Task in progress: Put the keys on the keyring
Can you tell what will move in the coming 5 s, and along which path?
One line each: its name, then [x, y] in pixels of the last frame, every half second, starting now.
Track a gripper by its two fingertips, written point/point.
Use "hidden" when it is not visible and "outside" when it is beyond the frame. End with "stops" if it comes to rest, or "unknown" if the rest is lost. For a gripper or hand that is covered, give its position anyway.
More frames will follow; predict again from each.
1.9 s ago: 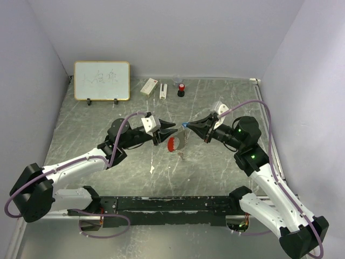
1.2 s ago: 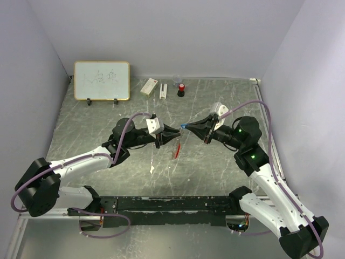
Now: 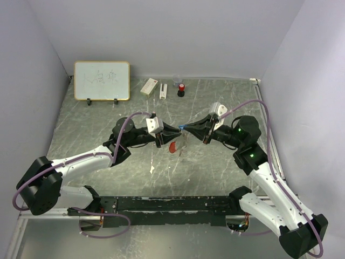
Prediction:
metal keyring plate with red handle: [177, 144] [176, 143] [176, 141] [176, 140] [176, 140] [174, 139] [173, 138] [176, 137] [180, 135] [183, 134] [180, 138]
key with red tag: [181, 153] [185, 153] [183, 154] [179, 153] [174, 151] [166, 151] [157, 152] [164, 149] [175, 146] [182, 144] [171, 151]
robot's left gripper: [181, 131]/[181, 133] [181, 130]/[182, 133] [181, 129]/[181, 129] [171, 121]/[171, 121] [168, 122]/[168, 122] [165, 116]/[165, 116] [165, 115]/[165, 115] [170, 122]/[170, 124] [170, 126]/[171, 128] [170, 127]/[172, 130] [172, 126]/[174, 130]

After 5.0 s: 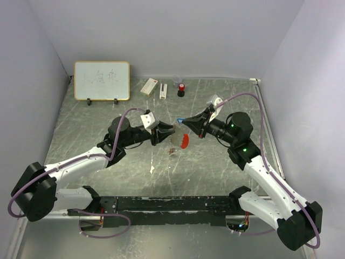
metal keyring plate with red handle: [180, 138] [177, 137] [178, 139] [171, 138] [168, 136] [169, 135] [172, 135] stops
key with red tag: [171, 151] [163, 147] [179, 146] [172, 147] [169, 145] [167, 144] [170, 143] [171, 143] [173, 144] [174, 144] [170, 142]
robot's left gripper: [172, 126]/[174, 130] [175, 124]/[177, 128] [177, 124]/[178, 125] [174, 124]/[174, 124] [171, 122]/[171, 122] [171, 120]/[171, 120] [171, 119]/[171, 119] [174, 121]/[174, 121] [175, 122]/[175, 122] [175, 121]/[175, 121] [174, 119]/[174, 119]

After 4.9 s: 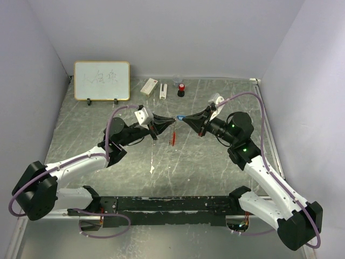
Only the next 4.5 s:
key with blue tag: [181, 118] [181, 118] [181, 117] [182, 115] [185, 107] [184, 100] [163, 99] [167, 111] [174, 124] [182, 137]
metal keyring plate with red handle: [174, 134] [175, 135] [178, 137] [177, 133] [181, 124] [182, 117] [164, 115] [160, 122] [166, 126] [171, 130]
key with red tag: [170, 142] [169, 142] [175, 147] [174, 141] [177, 131] [179, 124] [170, 117] [160, 121] [168, 117] [175, 113]
robot's left gripper: [174, 119]/[174, 119] [174, 120]/[174, 120] [177, 123]/[177, 123] [165, 111]/[175, 126] [142, 107]/[157, 118] [131, 105]/[148, 106] [123, 105]/[140, 105] [118, 113]/[135, 113] [132, 119]/[148, 122] [135, 119]/[151, 122]
robot's right gripper: [183, 118]/[184, 117] [183, 117]/[184, 117] [183, 117]/[183, 117] [184, 115]/[184, 114] [188, 106]/[188, 106] [191, 97]/[192, 97] [162, 96]/[162, 96] [170, 113]/[171, 113] [185, 132]/[186, 132] [188, 137]/[200, 137]

